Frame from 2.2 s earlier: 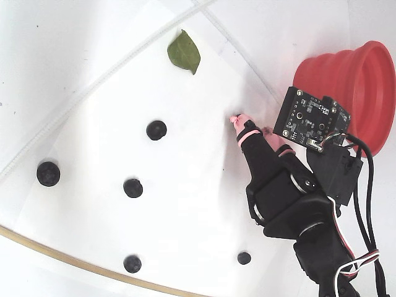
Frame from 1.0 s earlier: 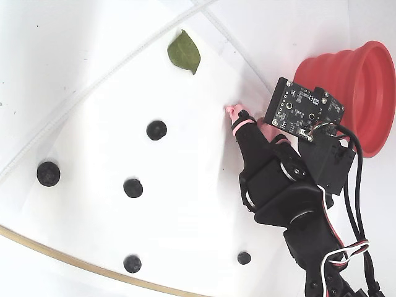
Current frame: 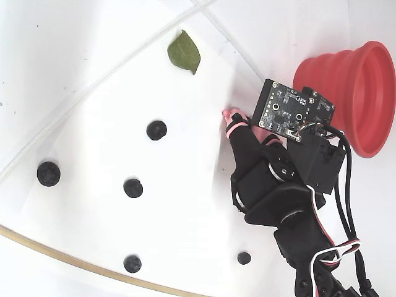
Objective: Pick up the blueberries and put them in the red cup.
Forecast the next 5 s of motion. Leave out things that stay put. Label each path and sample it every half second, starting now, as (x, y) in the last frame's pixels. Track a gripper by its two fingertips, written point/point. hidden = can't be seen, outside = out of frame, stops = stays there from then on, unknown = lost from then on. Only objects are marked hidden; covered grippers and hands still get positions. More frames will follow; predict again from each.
robot gripper: (228, 113)/(242, 118) (234, 114)/(249, 120) (240, 115)/(255, 121) (251, 117)/(267, 123) (280, 117)/(295, 124) (304, 118)/(318, 125) (320, 117)/(332, 126) (331, 118)/(343, 127) (357, 113)/(368, 123) (370, 113)/(381, 123) (381, 115)/(393, 127)

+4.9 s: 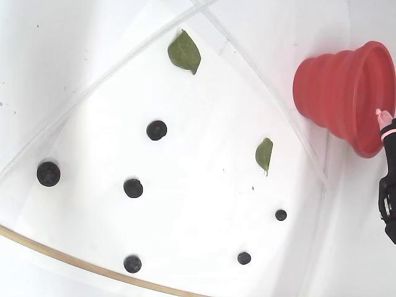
robot gripper: (381, 113)/(392, 124) (381, 127)/(394, 140) (379, 141)/(394, 156) (370, 161)/(384, 176) (357, 183)/(371, 198) (342, 202)/(356, 215) (334, 211)/(348, 223) (313, 220)/(328, 230) (294, 223)/(309, 233) (286, 219)/(301, 228) (283, 212)/(297, 221)

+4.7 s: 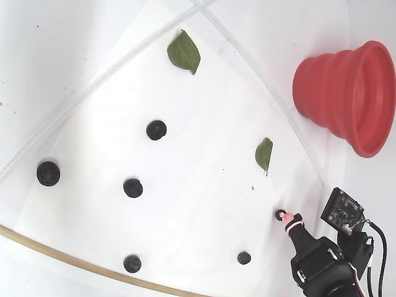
robot gripper: (285, 216)/(299, 225) (282, 209)/(296, 218) (277, 206)/(291, 215) (274, 204)/(288, 213) (274, 205)/(285, 212) (279, 204)/(289, 211) (288, 202)/(298, 208) (297, 199)/(306, 206) (311, 190)/(320, 197) (329, 177)/(337, 185) (350, 161)/(357, 170)

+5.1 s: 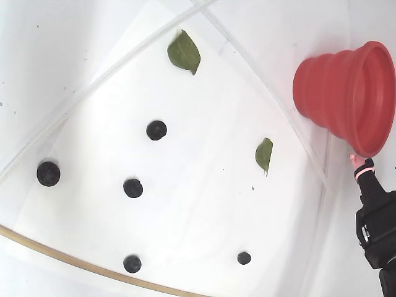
robot gripper: (354, 158)/(361, 166) (361, 150)/(368, 160) (382, 146)/(389, 156) (389, 137)/(395, 147) (382, 123)/(391, 132) (380, 120)/(391, 132) (384, 136)/(395, 152) (366, 169)/(384, 186) (345, 197)/(365, 212) (322, 218)/(343, 229) (300, 236)/(321, 244)

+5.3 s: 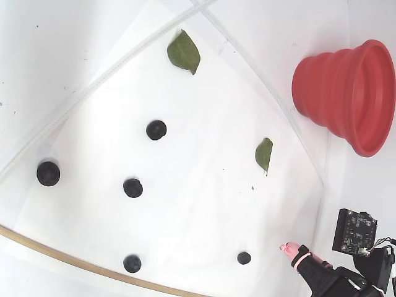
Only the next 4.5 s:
robot gripper: (285, 248)/(306, 254) (272, 255)/(293, 260) (265, 256)/(286, 260) (258, 257)/(279, 261) (248, 257)/(269, 260) (238, 257)/(259, 260) (232, 257)/(252, 260) (230, 256)/(248, 258) (231, 254)/(245, 257) (231, 254)/(244, 256)

